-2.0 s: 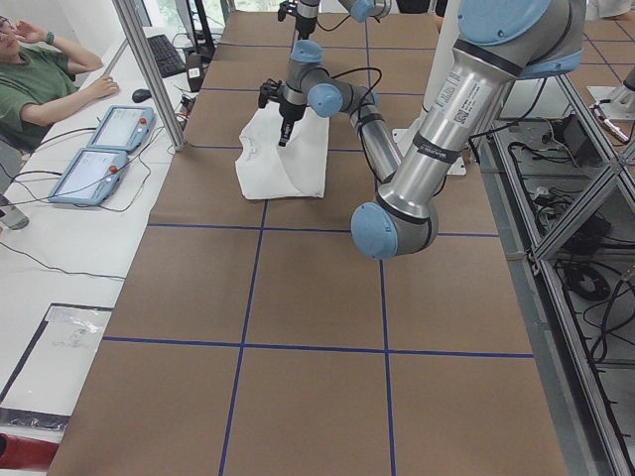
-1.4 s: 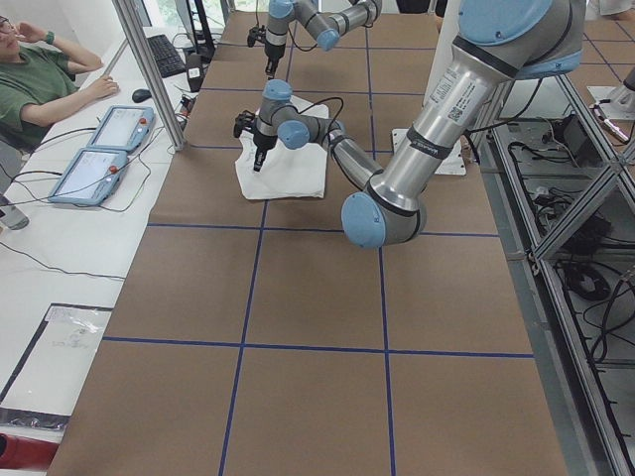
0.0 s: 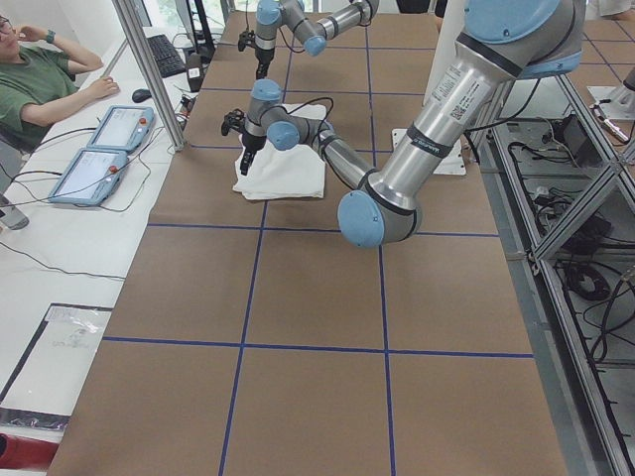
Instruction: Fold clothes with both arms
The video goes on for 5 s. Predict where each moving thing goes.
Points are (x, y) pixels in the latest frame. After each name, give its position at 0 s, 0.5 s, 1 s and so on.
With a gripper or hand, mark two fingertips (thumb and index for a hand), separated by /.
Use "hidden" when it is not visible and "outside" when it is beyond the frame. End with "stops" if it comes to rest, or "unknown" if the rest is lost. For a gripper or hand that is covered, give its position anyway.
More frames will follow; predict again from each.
white T-shirt: (282, 152) (282, 152) (282, 152) (282, 152) (282, 152) (283, 152) (280, 161) (274, 177) (257, 189) (248, 196) (247, 197)
robot's left gripper: (244, 174)/(248, 167) (260, 183)/(267, 164) (294, 195)/(298, 174) (306, 199)/(309, 179) (313, 197)/(316, 183) (317, 187)/(317, 186) (312, 195)/(312, 194) (260, 218)/(260, 217) (208, 225)/(208, 224) (206, 222)/(216, 210) (211, 218)/(226, 200)
robot's right gripper: (261, 85)/(264, 77) (260, 87)/(264, 73) (260, 88)/(264, 74) (260, 88)/(265, 74) (261, 88)/(265, 74) (261, 88)/(265, 74) (261, 89)/(265, 75) (263, 91)/(267, 77) (266, 94)/(270, 81) (264, 114)/(269, 102) (256, 144)/(261, 131)

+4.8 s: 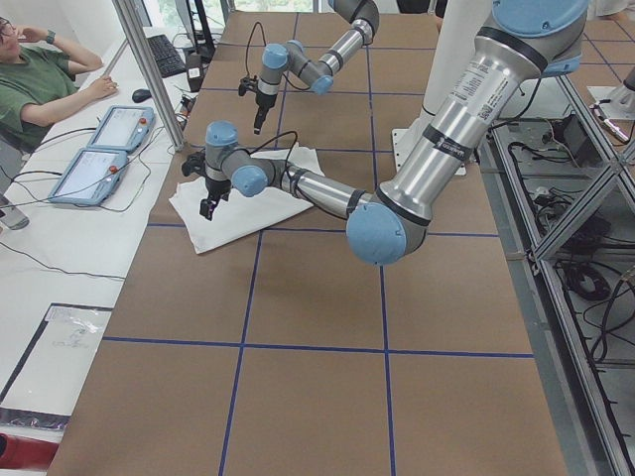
white T-shirt: (247, 197) (247, 197) (247, 197) (247, 197) (247, 197) (247, 197) (251, 189) (261, 177) (277, 160) (282, 157) (287, 155)
robot's right gripper: (257, 133)/(263, 120) (257, 155)/(261, 142) (258, 158)/(260, 149) (260, 159)/(261, 151) (260, 159)/(261, 151) (261, 157)/(261, 154) (256, 150)/(256, 150) (265, 134)/(265, 134) (299, 125)/(299, 125) (317, 124)/(317, 123) (303, 127)/(303, 117)

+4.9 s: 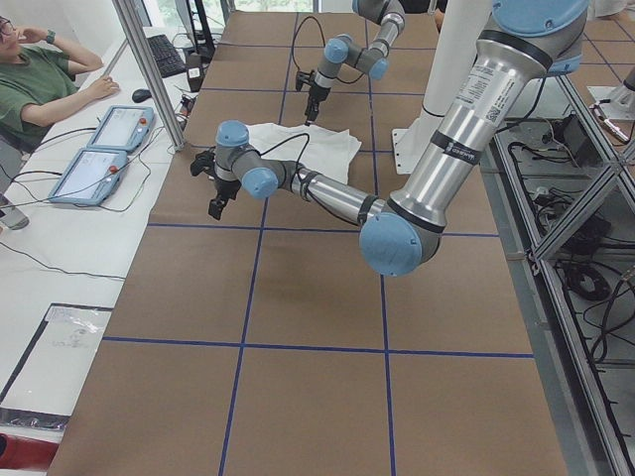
robot's left gripper: (218, 218)/(232, 200) (218, 217)/(233, 199) (219, 217)/(234, 199) (220, 218)/(235, 199) (220, 218)/(235, 200) (220, 218)/(235, 199) (220, 218)/(235, 199) (221, 215)/(236, 196) (243, 201)/(254, 180) (277, 180)/(284, 158) (288, 177)/(293, 155)
robot's right gripper: (307, 126)/(307, 117) (281, 137)/(283, 121) (277, 141)/(280, 126) (285, 144)/(286, 131) (287, 139)/(287, 134) (289, 131)/(289, 130) (290, 125)/(290, 121) (294, 127)/(293, 114) (312, 118)/(313, 107) (325, 112)/(326, 103) (327, 109)/(328, 101)

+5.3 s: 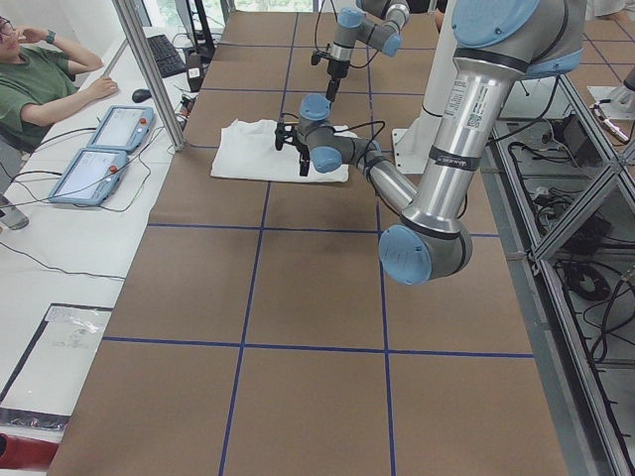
hand on the left: (20, 40)/(13, 29) (20, 40)/(13, 29) (19, 40)/(12, 29) (18, 40)/(11, 29) (18, 40)/(11, 29) (18, 39)/(11, 28) (28, 30)/(21, 21) (38, 17)/(32, 13) (35, 23)/(30, 17) (32, 30)/(26, 22) (29, 35)/(23, 25)
robot's left gripper: (301, 174)/(303, 152) (324, 182)/(324, 160) (335, 187)/(335, 166) (337, 184)/(337, 168) (340, 182)/(340, 169) (341, 179)/(341, 171) (341, 175)/(341, 174) stops
robot's right gripper: (327, 109)/(331, 102) (328, 109)/(333, 103) (328, 109)/(333, 103) (328, 109)/(333, 103) (328, 109)/(333, 103) (329, 110)/(333, 103) (333, 114)/(342, 107) (343, 124)/(356, 117) (340, 131)/(354, 126) (342, 135)/(355, 130) (343, 137)/(356, 132)

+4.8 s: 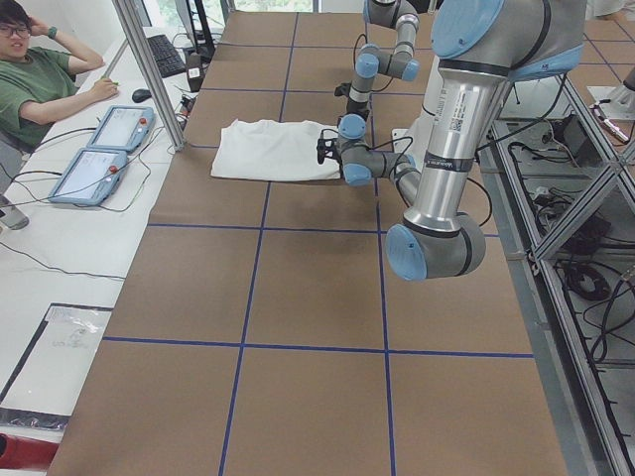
white T-shirt: (286, 152) (286, 151) (287, 150) (291, 150) (301, 149) (312, 148) (314, 149) (308, 150) (303, 151) stops
hand on the left: (30, 35)/(24, 25) (27, 37)/(21, 26) (24, 38)/(18, 28) (22, 37)/(16, 26) (24, 27)/(18, 15) (26, 17)/(19, 5) (25, 24)/(19, 11) (23, 36)/(17, 24) (23, 38)/(16, 26) stops
robot's left gripper: (342, 172)/(342, 172) (342, 172)/(342, 172) (342, 172)/(342, 172) (345, 162)/(345, 162) (366, 134)/(366, 133) (369, 127)/(369, 126) (332, 133)/(332, 133) (300, 150)/(300, 150) (282, 168)/(282, 168) (271, 173)/(274, 161) (261, 181)/(270, 162)
robot's right gripper: (343, 137)/(356, 132) (345, 138)/(354, 134) (349, 136)/(350, 136) (354, 125)/(354, 125) (371, 99)/(371, 99) (363, 85)/(364, 85) (329, 89)/(329, 88) (299, 108)/(300, 108) (288, 124)/(288, 124) (282, 126)/(287, 120) (286, 135)/(295, 122)

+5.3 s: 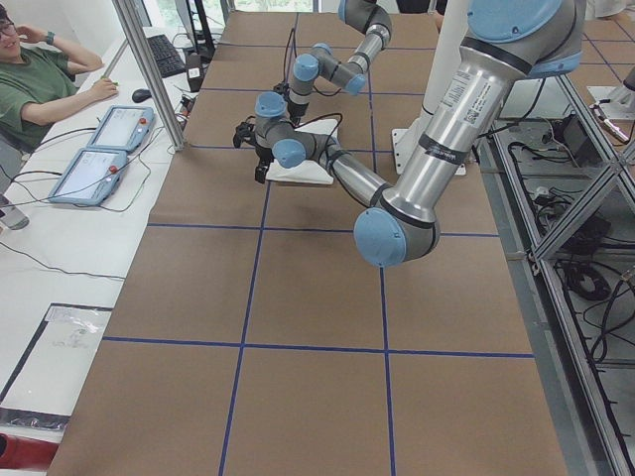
robot's left gripper: (262, 182)/(271, 163) (263, 182)/(272, 162) (265, 181)/(274, 161) (270, 181)/(277, 161) (283, 180)/(287, 162) (279, 184)/(282, 167) (272, 184)/(274, 168) (259, 183)/(261, 167) (249, 178)/(255, 161) (240, 179)/(254, 162) (225, 207)/(246, 189)
robot's right gripper: (288, 139)/(296, 126) (287, 145)/(294, 130) (274, 136)/(280, 120) (260, 118)/(265, 102) (257, 106)/(262, 91) (259, 104)/(263, 90) (259, 104)/(264, 90) (259, 104)/(264, 90) (259, 92)/(262, 79) (264, 59)/(263, 47) (278, 35)/(274, 25)

